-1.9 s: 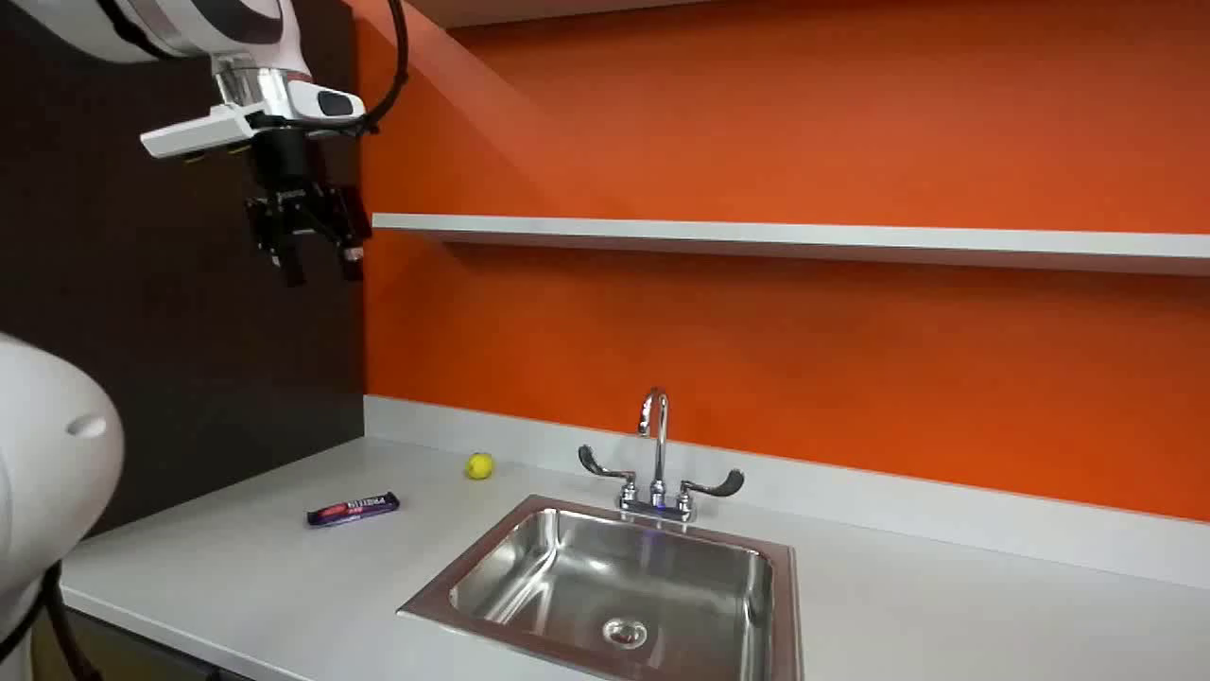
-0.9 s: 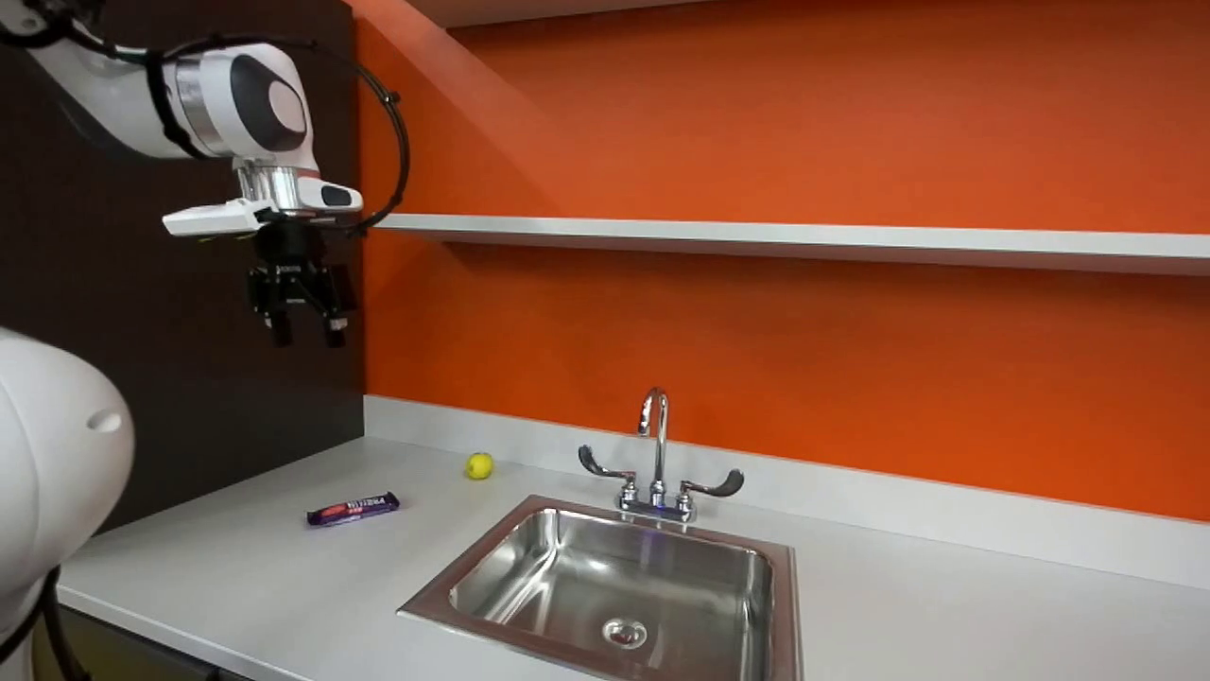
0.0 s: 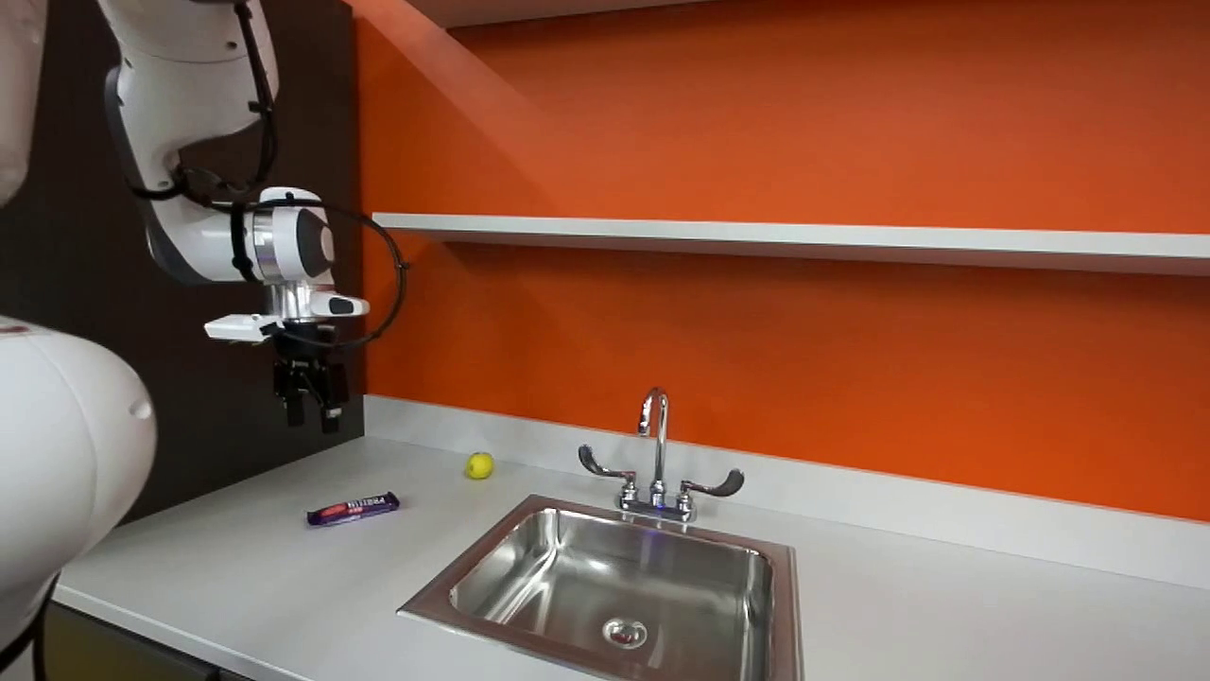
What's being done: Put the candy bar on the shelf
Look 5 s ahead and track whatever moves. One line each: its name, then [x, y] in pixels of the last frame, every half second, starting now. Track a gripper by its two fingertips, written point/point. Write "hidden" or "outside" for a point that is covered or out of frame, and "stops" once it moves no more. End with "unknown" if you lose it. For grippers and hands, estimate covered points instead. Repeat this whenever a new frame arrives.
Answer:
purple candy bar: [354, 509] [354, 509] [354, 509] [354, 509] [354, 509] [354, 509] [355, 507] [363, 499] [363, 480] [353, 444] [353, 373]
gripper: [334, 430]/[298, 424] [345, 463]/[317, 454] [361, 483]/[336, 473] [363, 502]/[345, 487] [367, 511]/[355, 494] [367, 515]/[360, 501] [365, 513]/[361, 506] [370, 508]/[367, 502] [378, 485]/[373, 480] [362, 451]/[353, 447] [364, 383]/[354, 380]

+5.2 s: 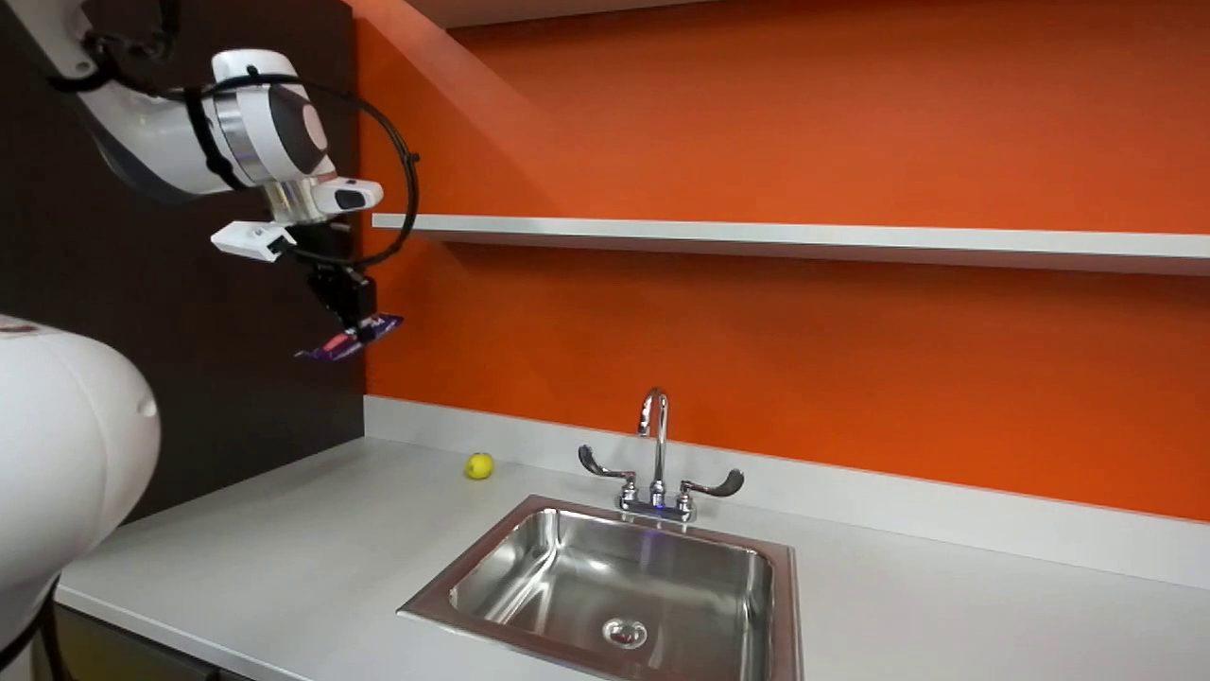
purple candy bar: [355, 339] [364, 243] [387, 181] [412, 168] [429, 177] [447, 186] [452, 197] [455, 209] stops
gripper: [369, 341]/[358, 338] [376, 240]/[365, 239] [402, 176]/[390, 176] [427, 169]/[415, 170] [448, 179]/[438, 180] [460, 185]/[450, 186] [468, 197]/[458, 198] [482, 202]/[464, 204] [488, 195]/[457, 199] [474, 176]/[440, 182] [431, 174]/[388, 182]

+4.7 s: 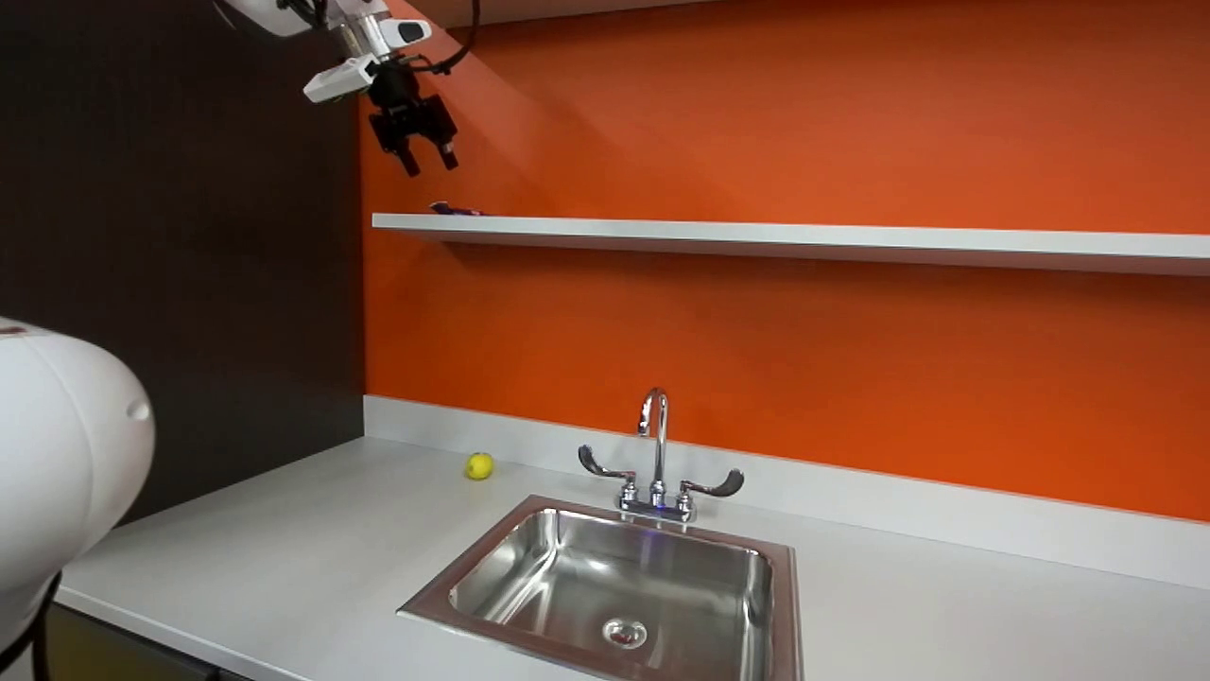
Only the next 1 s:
gripper: [456, 166]/[419, 174] [416, 195]/[368, 203] [403, 265]/[350, 274]

